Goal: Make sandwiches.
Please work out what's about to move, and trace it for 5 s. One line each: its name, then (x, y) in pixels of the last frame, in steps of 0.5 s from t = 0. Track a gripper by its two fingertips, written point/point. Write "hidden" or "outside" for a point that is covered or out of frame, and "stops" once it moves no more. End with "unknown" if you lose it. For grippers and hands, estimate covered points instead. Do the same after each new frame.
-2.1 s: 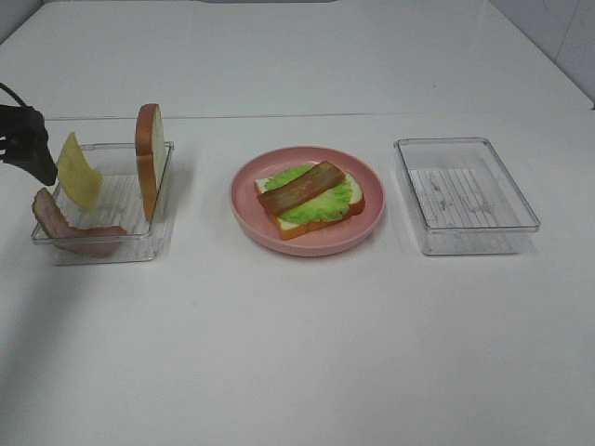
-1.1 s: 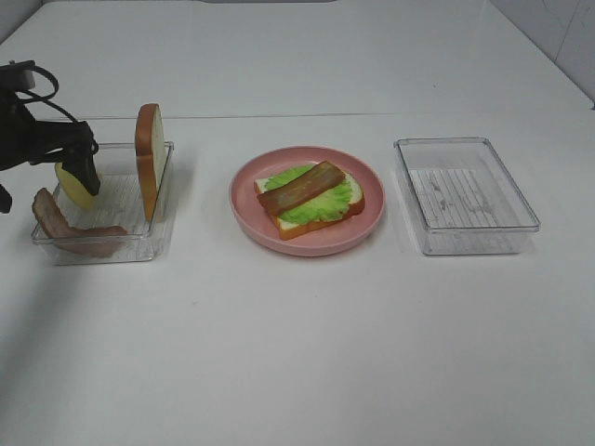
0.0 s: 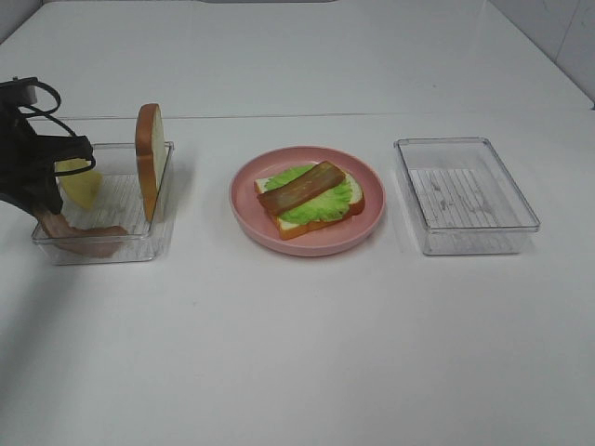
pinkish-brown bacon strip: (76, 233) (76, 231) (67, 204) (85, 140) (182, 55) (298, 40) (385, 109) (369, 165) (339, 180) (318, 191) (314, 192)
black robot gripper: (44, 216)/(58, 213) (42, 211)/(49, 209) (43, 178)/(51, 175) (43, 138)/(51, 136) outside (287, 3)/(297, 0) (370, 83)/(379, 78) (351, 150)/(359, 145) (308, 166)/(316, 163) (278, 173)/(291, 171) (260, 139)/(297, 136)

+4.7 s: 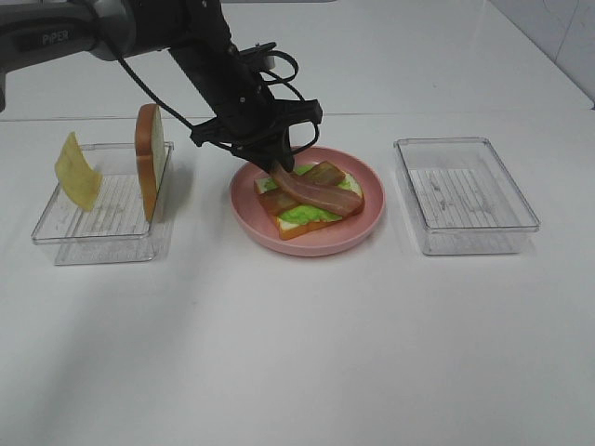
black robot gripper: (272, 172)/(291, 171) (249, 110)/(301, 105) (229, 56)/(311, 47) outside outside (0, 51)/(79, 43) (4, 82)/(85, 73) (9, 121)/(92, 111) (13, 160)/(99, 149) (34, 163)/(86, 156) (57, 157)/(72, 155)

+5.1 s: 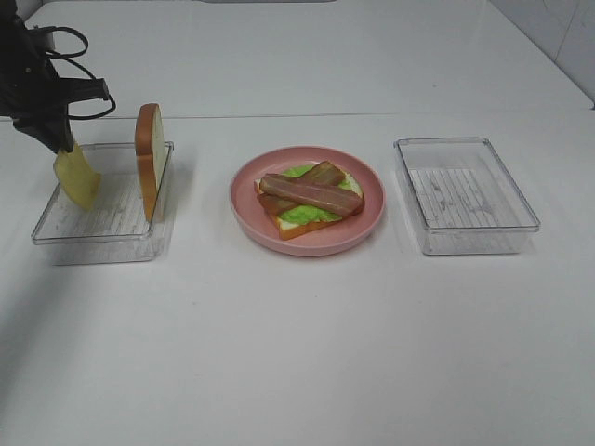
yellow cheese slice: (76, 174) (79, 159) (90, 91) (142, 34) (256, 38) (350, 101) (332, 167) (313, 176) (301, 182) stops
black robot gripper: (59, 153)/(71, 151) (62, 138)/(70, 137) (70, 69)/(79, 67) outside (292, 26)/(300, 21) (334, 78)/(344, 74) (315, 144)/(324, 141) (296, 154)/(308, 151) (262, 157)/(337, 141) (267, 65)/(348, 42) outside

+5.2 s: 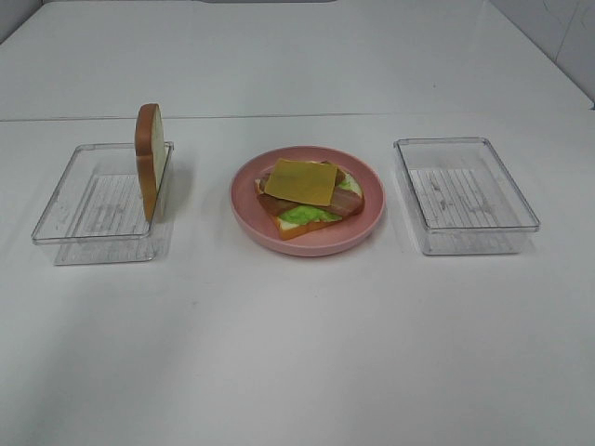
plain white bread slice: (151, 161) (151, 161) (151, 161) (151, 161) (148, 160) (143, 157) (137, 154) (125, 116) (194, 60) (283, 101) (313, 140)
black robot gripper: outside outside (76, 69)/(172, 67) (91, 114)/(181, 113) (102, 141)/(179, 142) (108, 141)/(163, 143) (115, 141)/(147, 144) (103, 103)/(130, 108) (161, 44)/(192, 44) (250, 92)/(280, 91) (282, 132)/(311, 130)

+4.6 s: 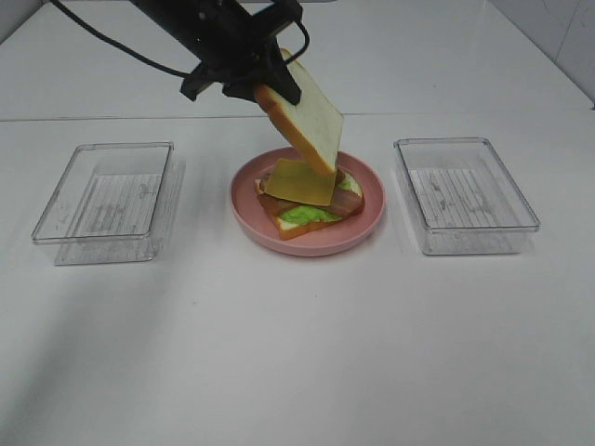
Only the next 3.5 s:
plain white bread slice: (301, 112) (316, 147) (318, 169) (310, 179) stops
black robot gripper: (268, 105)/(297, 104) (286, 139)/(314, 137) (280, 163)/(323, 152) (254, 175)/(324, 148) (201, 122)/(281, 109) (86, 108)/(178, 122) outside outside

